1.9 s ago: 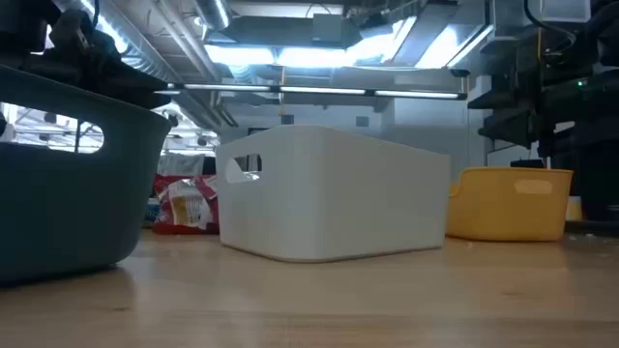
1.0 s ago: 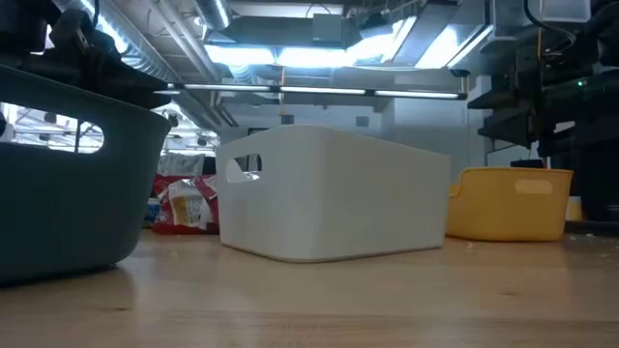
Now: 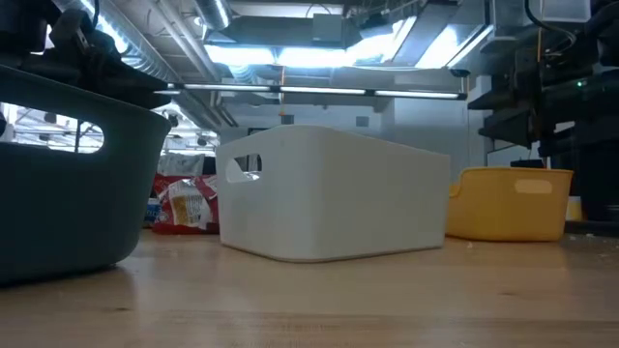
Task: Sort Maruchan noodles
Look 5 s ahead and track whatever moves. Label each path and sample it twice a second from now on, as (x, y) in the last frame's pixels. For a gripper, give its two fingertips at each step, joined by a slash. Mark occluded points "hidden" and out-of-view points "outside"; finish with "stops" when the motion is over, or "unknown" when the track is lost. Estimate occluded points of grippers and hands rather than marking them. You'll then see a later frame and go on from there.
robot's left gripper: (170, 98)/(167, 88) (170, 98)/(167, 87) (173, 83)/(173, 72) (165, 67)/(166, 56) (162, 68)/(163, 57) (160, 32)/(159, 18) outside (247, 32)/(254, 9) (224, 103)/(235, 90) (207, 150)/(218, 141) (192, 190)/(203, 182)
robot's right gripper: (472, 106)/(483, 131) (470, 96)/(475, 130) (472, 99)/(478, 134) (473, 100)/(480, 135) (474, 103)/(483, 136) (472, 93)/(478, 128) (482, 48)/(486, 79) (495, 44)/(505, 67) (497, 67)/(509, 88) (499, 75)/(512, 96) (499, 75)/(512, 96)

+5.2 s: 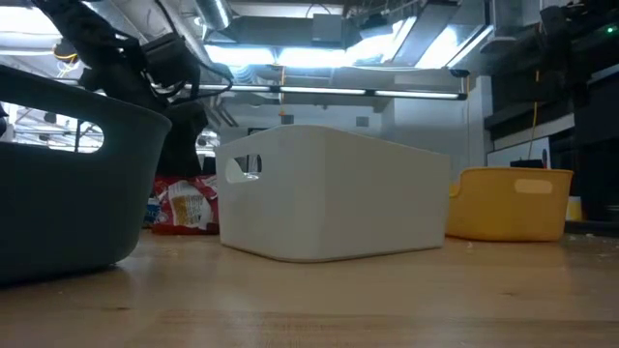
red noodle packet: (192, 205) (192, 208) (212, 196) (244, 158) (293, 122) (360, 102) (420, 109) (449, 133) (464, 155) (459, 167) (453, 176)
robot's left gripper: (192, 196)/(203, 185) (204, 210)/(206, 207) (224, 181)/(224, 181) (250, 138)/(250, 138) (286, 91)/(286, 91) (354, 75)/(354, 75) (412, 83)/(412, 83) (452, 107)/(452, 107) (458, 129)/(458, 129) (453, 139)/(456, 131) (438, 149)/(446, 137)

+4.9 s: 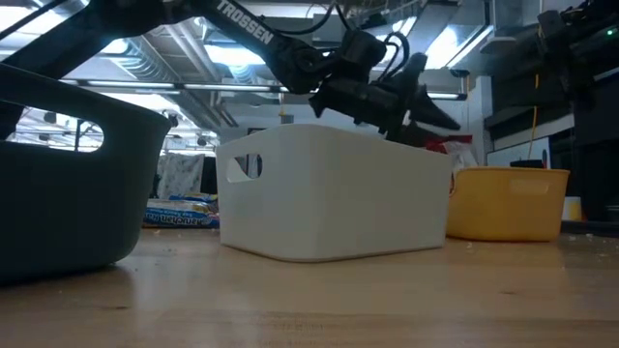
red noodle packet: (453, 176) hidden hidden hidden (466, 201) (466, 201) (468, 203) hidden hidden hidden hidden
yellow plastic bin: (501, 204) (500, 204) (500, 204) (502, 204) (506, 204) (507, 204) (507, 204) (510, 204) stops
robot's left gripper: (450, 142)/(457, 129) (420, 156)/(428, 147) (377, 118)/(385, 113) (362, 104)/(370, 100) (359, 108)/(367, 103) (356, 110)/(363, 106) (327, 97)/(333, 93) (314, 100)/(319, 96) (312, 101)/(318, 98) (310, 90)/(314, 85) (289, 96)/(289, 84)
robot's right gripper: (501, 80)/(515, 102) (501, 81)/(515, 102) (467, 116)/(478, 129) (440, 171)/(452, 173) (462, 199)/(472, 197) (452, 172)/(455, 174) (433, 155)/(421, 150) (446, 184)/(423, 175) (476, 186)/(462, 184) (448, 152)/(441, 150) (437, 92)/(436, 99)

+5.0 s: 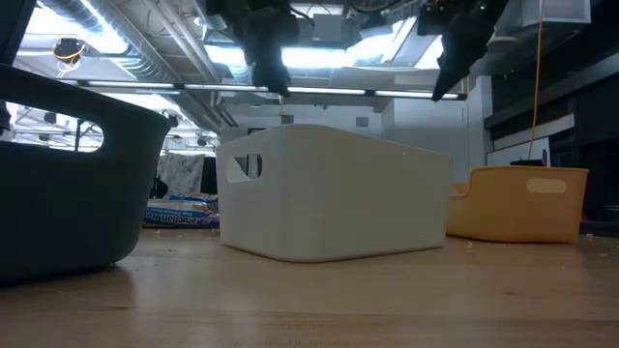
orange noodle packet: hidden hidden hidden hidden hidden (290, 175) (315, 149) (341, 123) (361, 102) hidden hidden
robot's left gripper: (289, 96)/(289, 84) (319, 142)/(318, 131) (310, 190)/(306, 184) (295, 207)/(290, 206) (292, 202)/(292, 202) (293, 154)/(293, 154) (304, 70)/(304, 70) (342, 28)/(342, 28) (363, 101)/(363, 101) (353, 125)/(353, 125) (352, 123)/(347, 114)
robot's right gripper: (437, 92)/(436, 99) (449, 107)/(445, 114) (457, 121)/(451, 128) (454, 117)/(447, 127) (450, 117)/(444, 126) (439, 113)/(435, 122) (433, 110)/(429, 119) (431, 109)/(429, 119) (438, 111)/(434, 121) stops

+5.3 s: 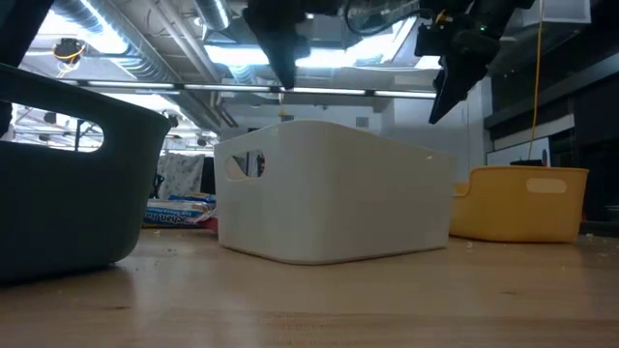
blue noodle packet: (169, 214) (169, 214) (169, 214) (170, 207) (170, 200) (176, 195) (184, 192) (206, 124) (129, 35) (59, 31) hidden
robot's left gripper: (287, 86)/(281, 76) (188, 115)/(187, 111) (136, 178)/(131, 179) (143, 199)/(137, 198) (141, 221)/(136, 222) (142, 213)/(142, 213) (166, 181)/(166, 181) (180, 111)/(180, 111) (88, 13)/(88, 13) outside outside
robot's right gripper: (437, 111)/(433, 121) (430, 108)/(427, 118) (417, 102)/(416, 112) stops

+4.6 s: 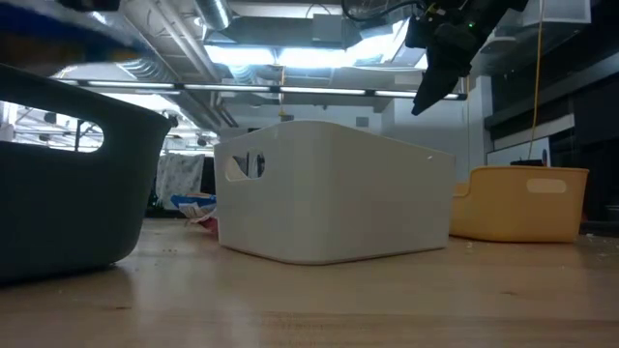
robot's left gripper: outside outside outside (42, 70)/(32, 67) (176, 78)/(173, 77) (220, 110)/(219, 110) (257, 109)/(258, 110) (252, 117)/(253, 117) (233, 129)/(239, 124) (210, 166)/(223, 165) (185, 189)/(201, 191)
robot's right gripper: (415, 101)/(415, 112) (415, 101)/(415, 112) (415, 101)/(416, 112) (416, 101)/(415, 112) (416, 101)/(415, 112) (415, 101)/(416, 112) (412, 117)/(415, 126) stops

